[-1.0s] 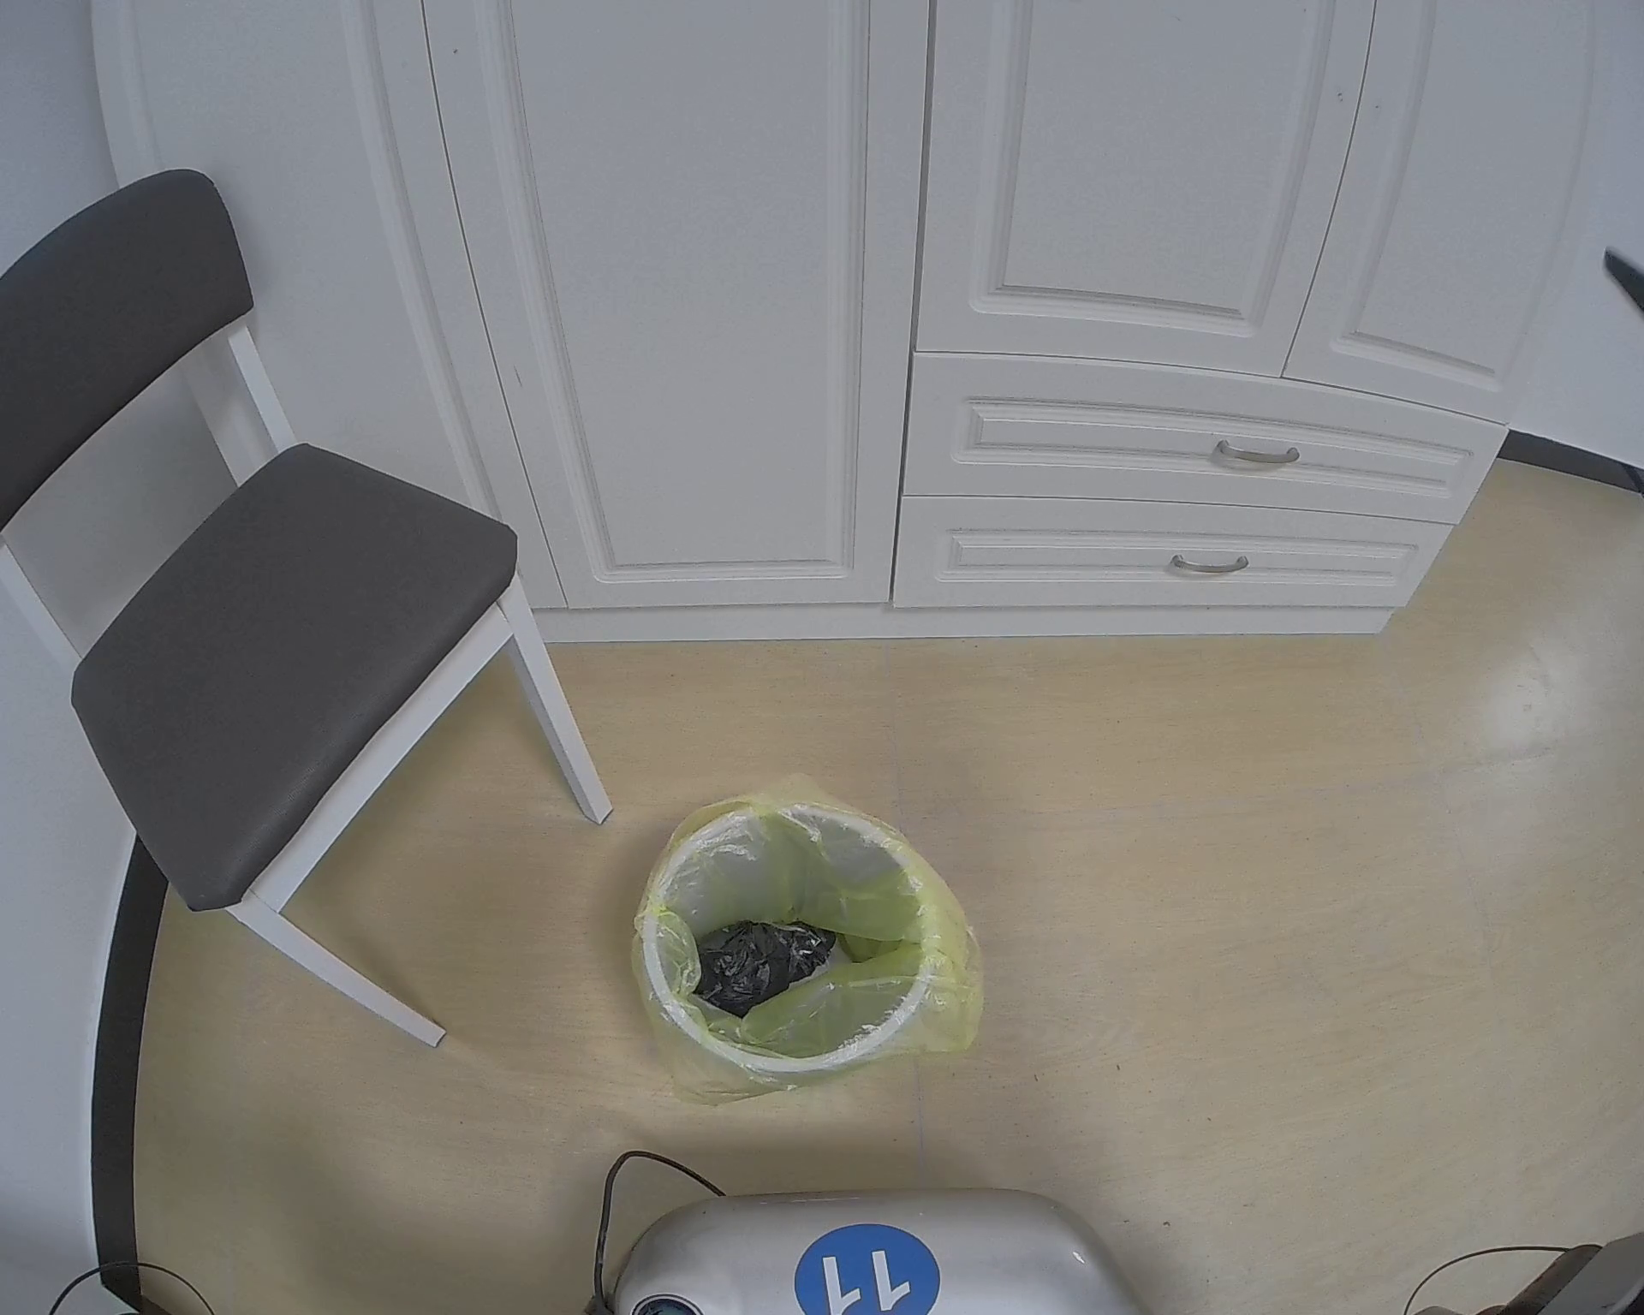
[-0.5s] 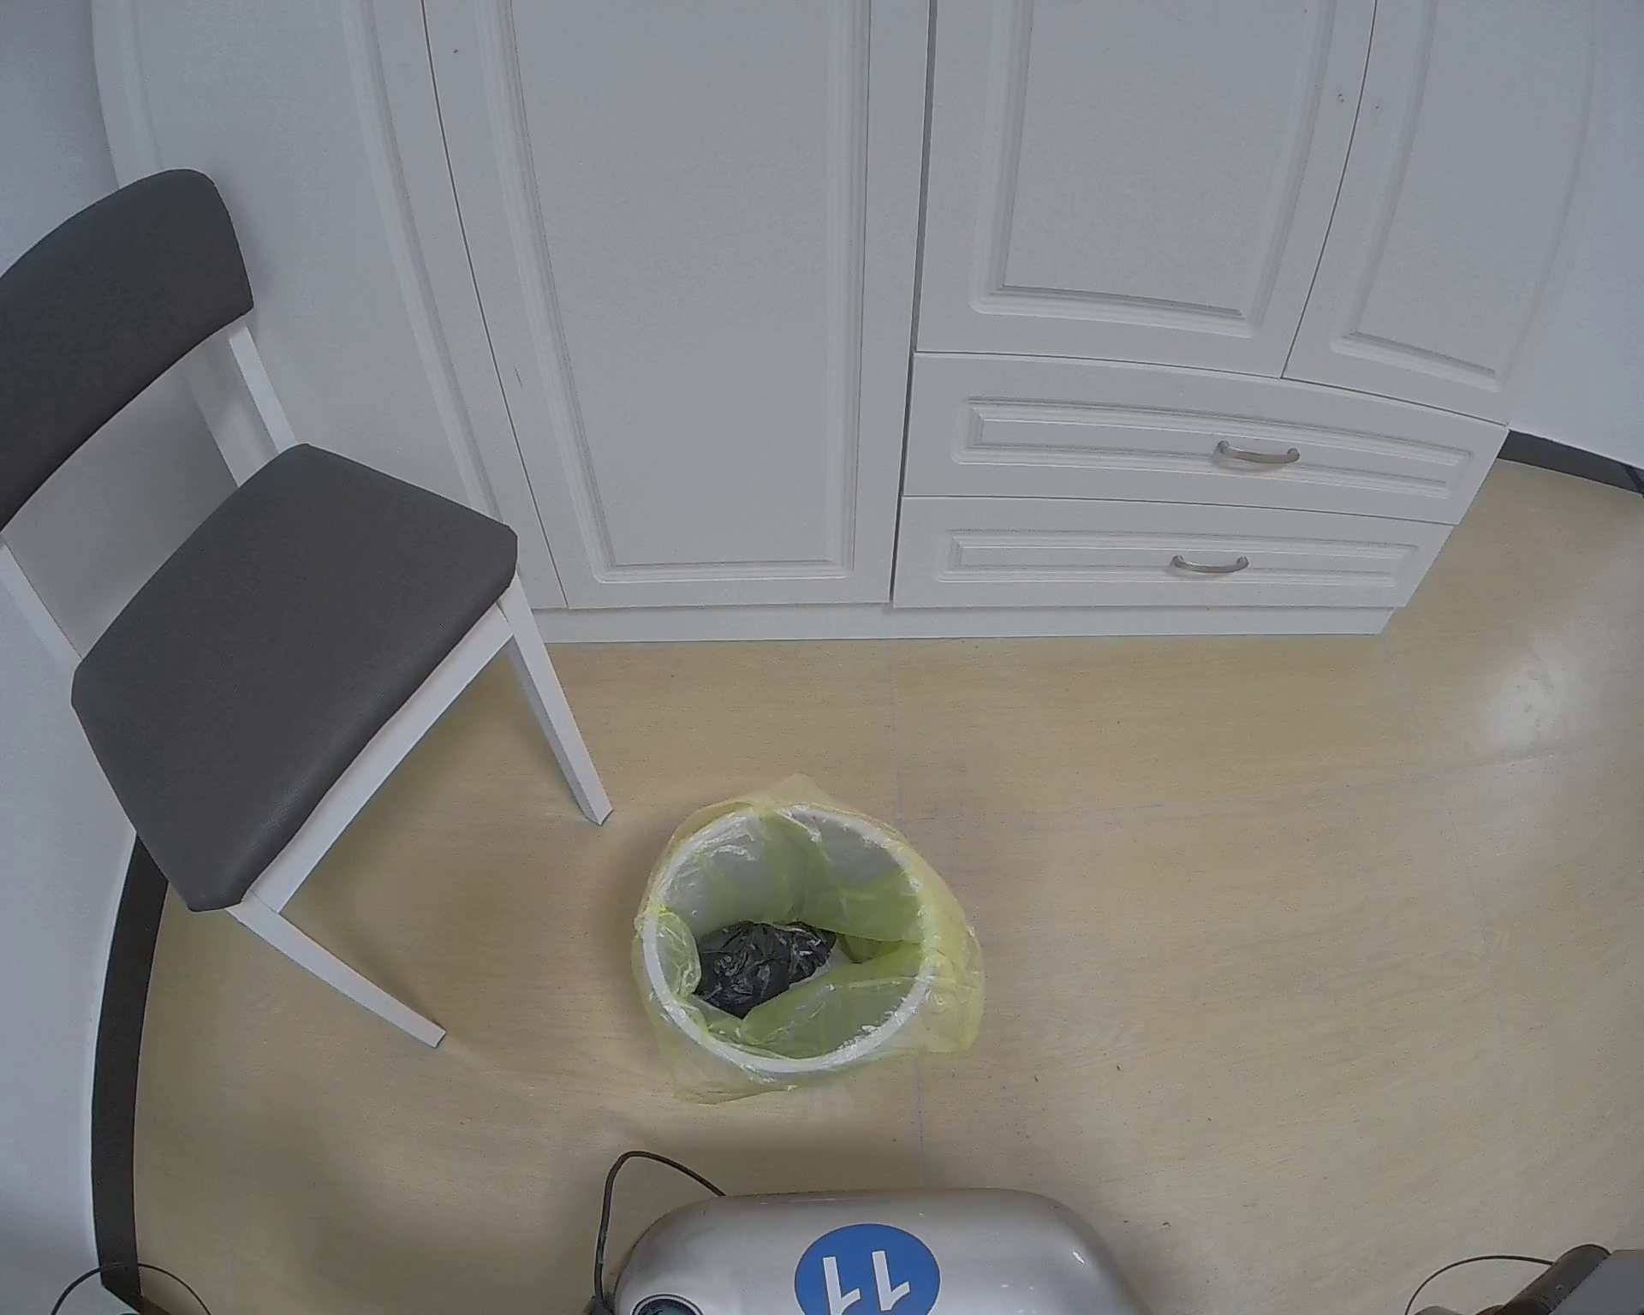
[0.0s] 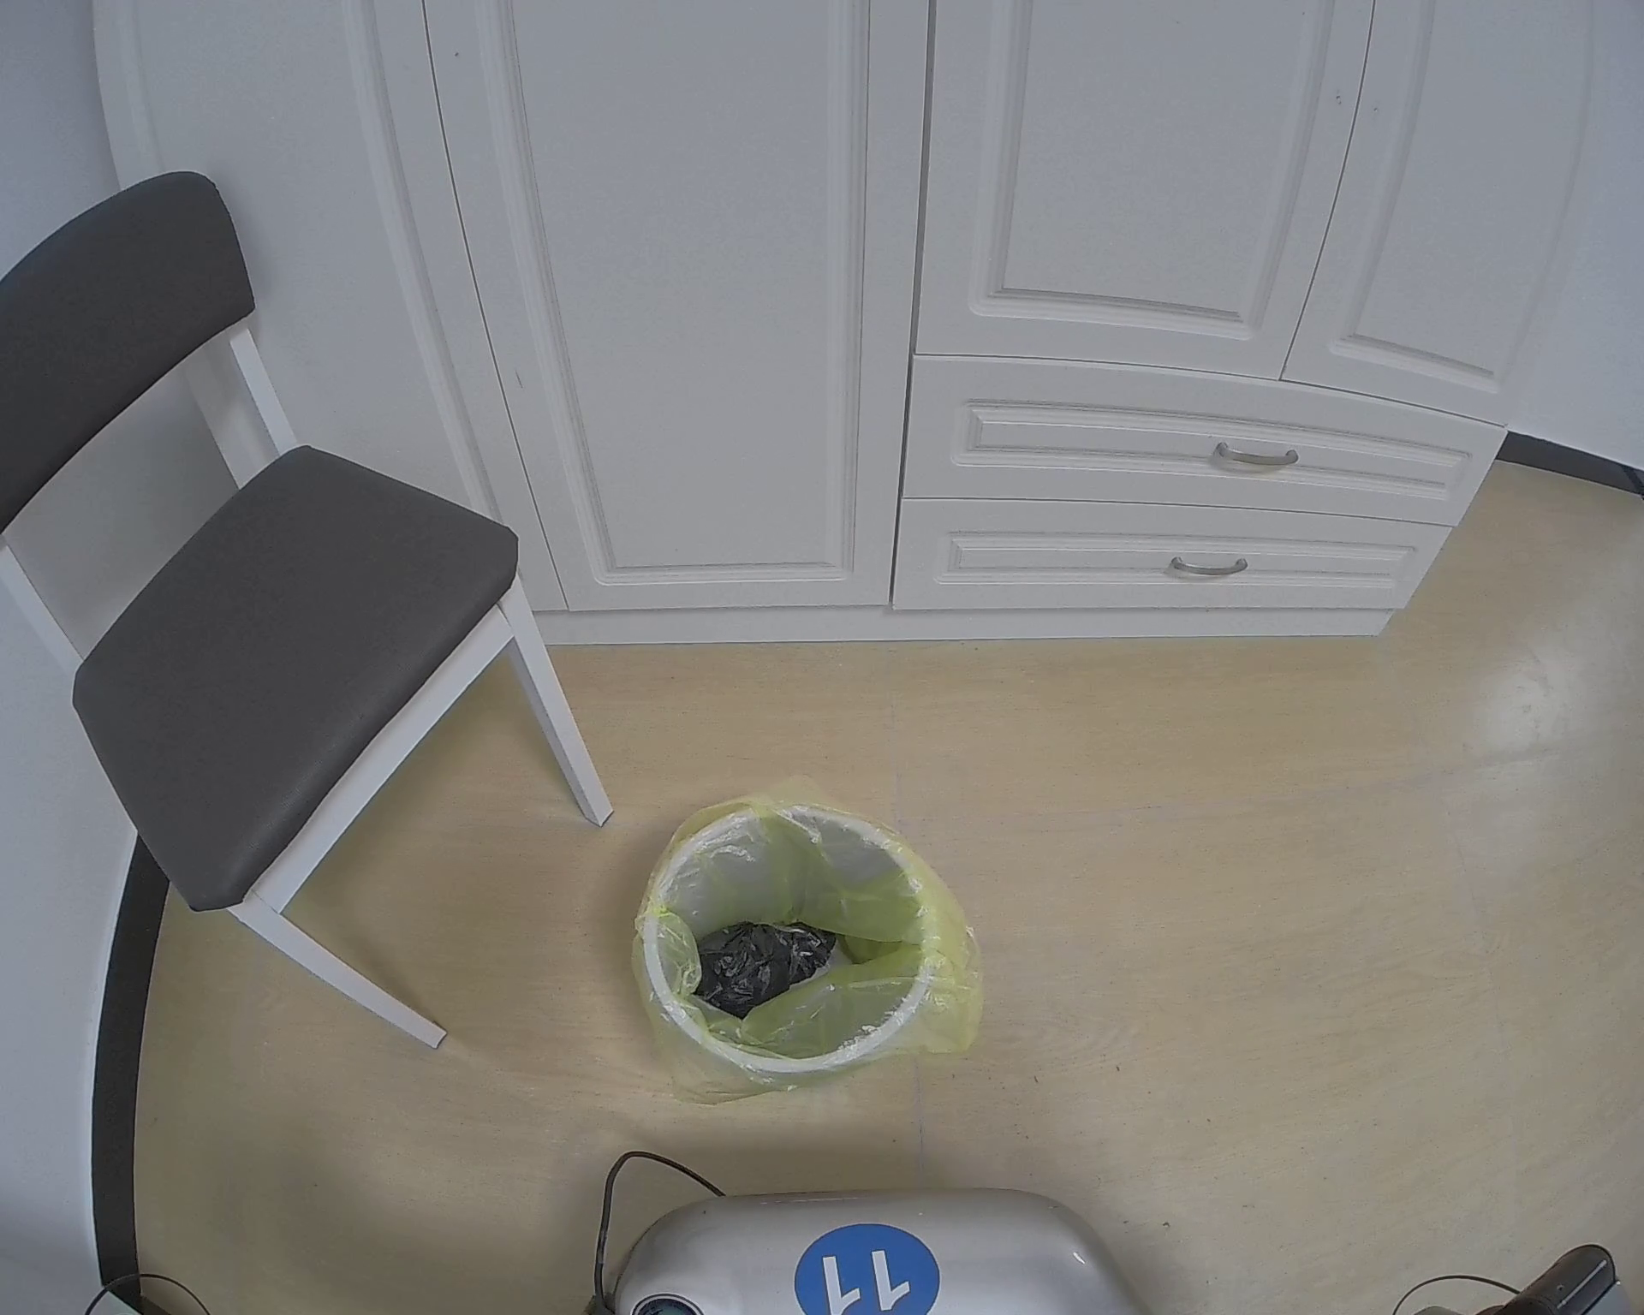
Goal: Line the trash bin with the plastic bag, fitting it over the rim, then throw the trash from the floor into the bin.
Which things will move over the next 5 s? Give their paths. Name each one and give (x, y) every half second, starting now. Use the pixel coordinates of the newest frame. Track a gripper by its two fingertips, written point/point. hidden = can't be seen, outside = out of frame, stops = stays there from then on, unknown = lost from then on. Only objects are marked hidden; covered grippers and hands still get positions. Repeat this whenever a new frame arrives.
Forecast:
robot's left gripper: outside outside outside outside outside outside/(58, 1064) (29, 1078)/(134, 1117) (36, 1088)/(139, 1123) stops
robot's right gripper: outside outside outside outside outside outside outside (1601, 1046)/outside (1547, 1100)/(1639, 1041) (1531, 1117)/(1620, 1062) (1531, 1117)/(1620, 1062)

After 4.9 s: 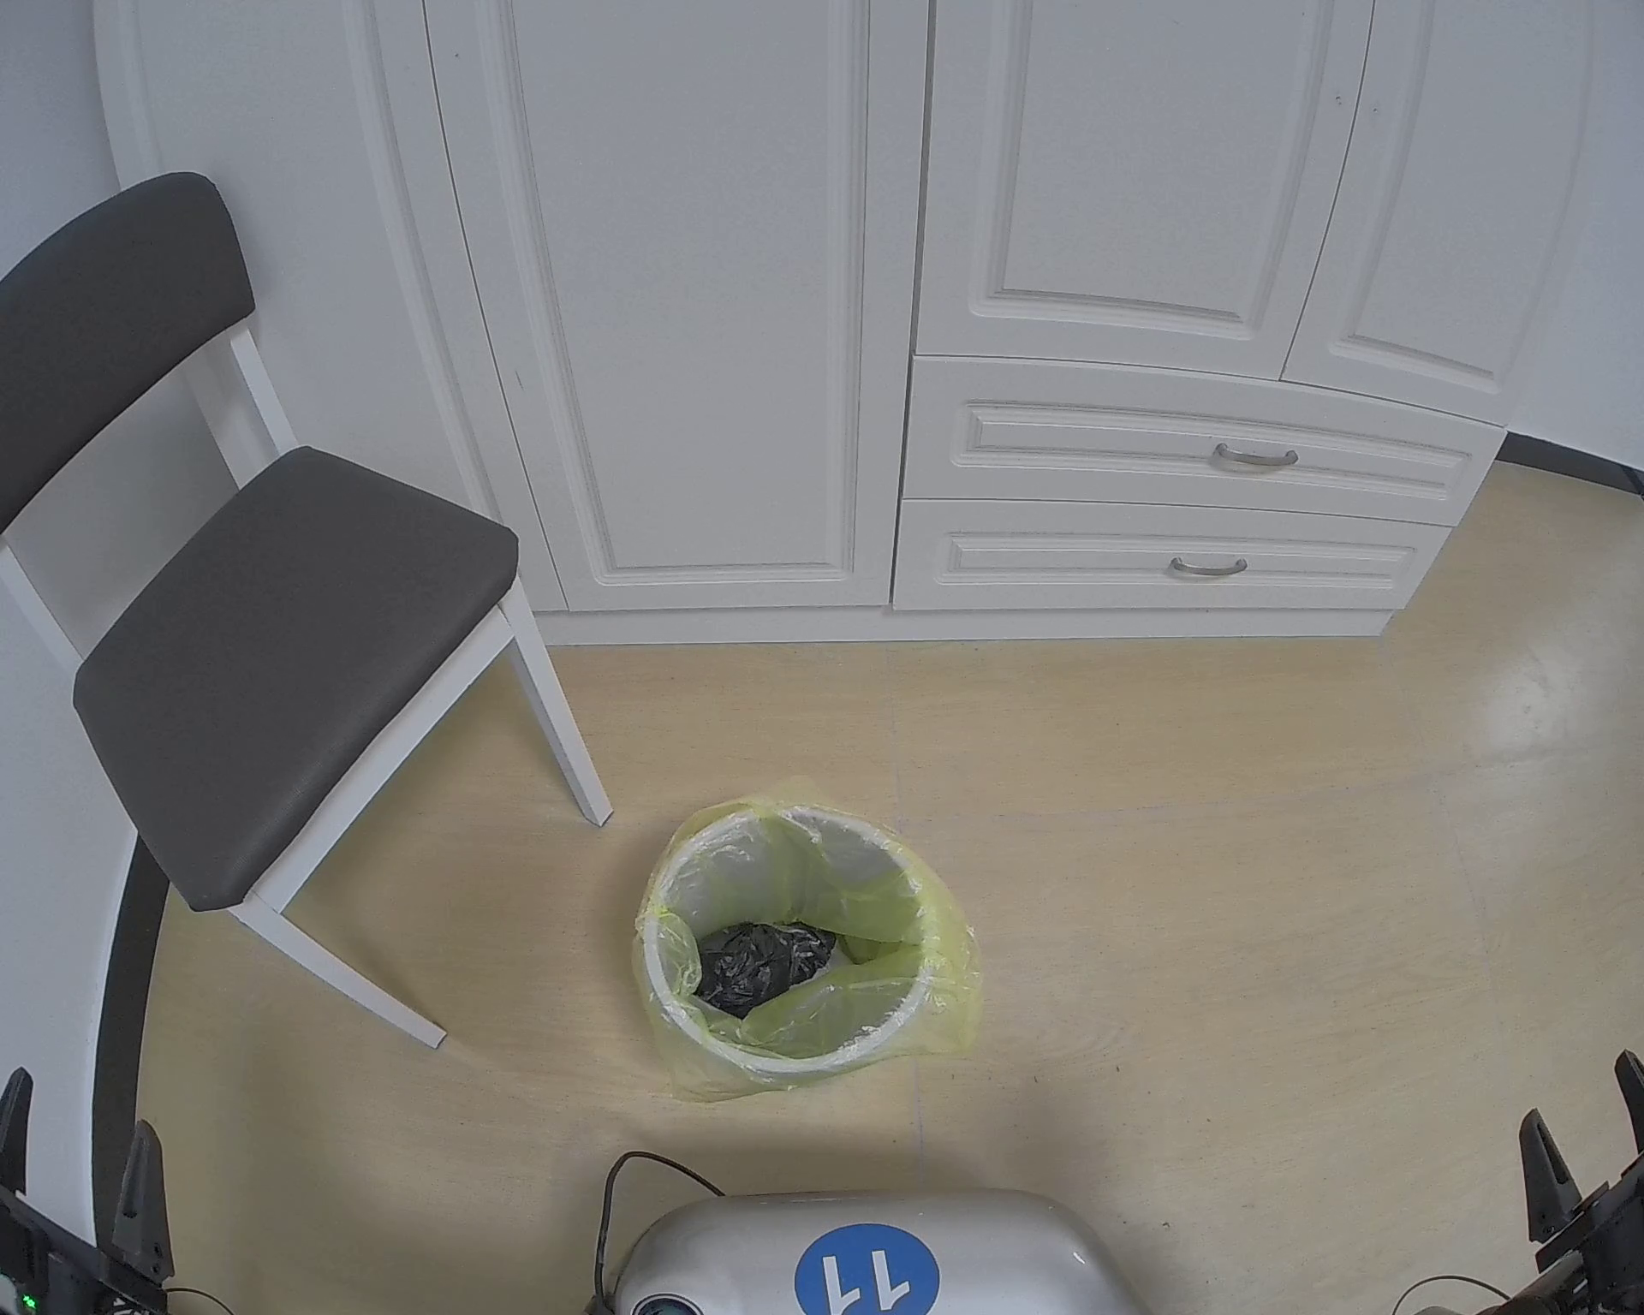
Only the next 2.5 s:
robot's left gripper: (29, 1080)/(147, 1129) (51, 1087)/(173, 1149) (45, 1086)/(165, 1144) (71, 1094)/(196, 1170) (84, 1110)/(206, 1179) (81, 1109)/(203, 1176)

